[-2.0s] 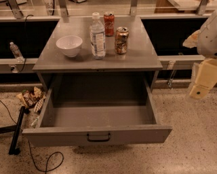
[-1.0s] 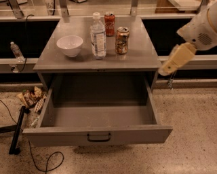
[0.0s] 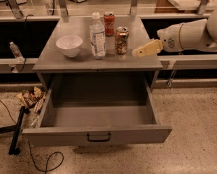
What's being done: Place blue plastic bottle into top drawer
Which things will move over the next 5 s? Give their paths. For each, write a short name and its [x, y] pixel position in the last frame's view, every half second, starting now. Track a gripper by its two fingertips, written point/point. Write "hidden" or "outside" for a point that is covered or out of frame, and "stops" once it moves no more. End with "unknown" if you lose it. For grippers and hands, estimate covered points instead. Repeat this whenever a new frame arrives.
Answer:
clear plastic bottle with blue label: [98, 38] [98, 38] [98, 38] [98, 38] [98, 38] [98, 38] [98, 38] [96, 34] [95, 30] [98, 30] [106, 32]
gold soda can: [122, 40] [122, 40] [122, 40] [122, 40] [121, 39] [121, 38] [122, 36] stops
robot gripper: [133, 53]/[157, 32] [125, 57]/[149, 35] [116, 61]/[140, 39] [109, 63]/[132, 40] [105, 61]/[126, 39] [101, 59]/[119, 38] [94, 53]/[112, 33] [91, 47]/[104, 32] [87, 40]/[97, 31] [91, 39]/[97, 31] [99, 43]/[105, 34]

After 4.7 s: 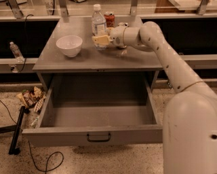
clear plastic bottle with blue label: [99, 29] [110, 34] [113, 39] [113, 45] [113, 51] [110, 62] [101, 77] [93, 89] [88, 95] [85, 98] [85, 100]
robot gripper: [93, 38]/[99, 31] [101, 45]/[108, 36] [104, 51]/[111, 42] [104, 57]/[111, 48] [103, 63]/[110, 54] [102, 75]/[108, 65] [95, 92]/[101, 78] [86, 104]/[93, 89] [82, 108]/[87, 94] [81, 111]/[85, 96] [81, 113]/[87, 96]

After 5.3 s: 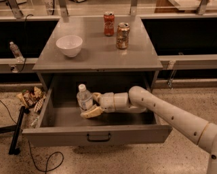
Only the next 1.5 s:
robot gripper: [81, 115]/[87, 95] [87, 115]/[92, 89] [93, 100]/[95, 88] [110, 86]/[110, 81]

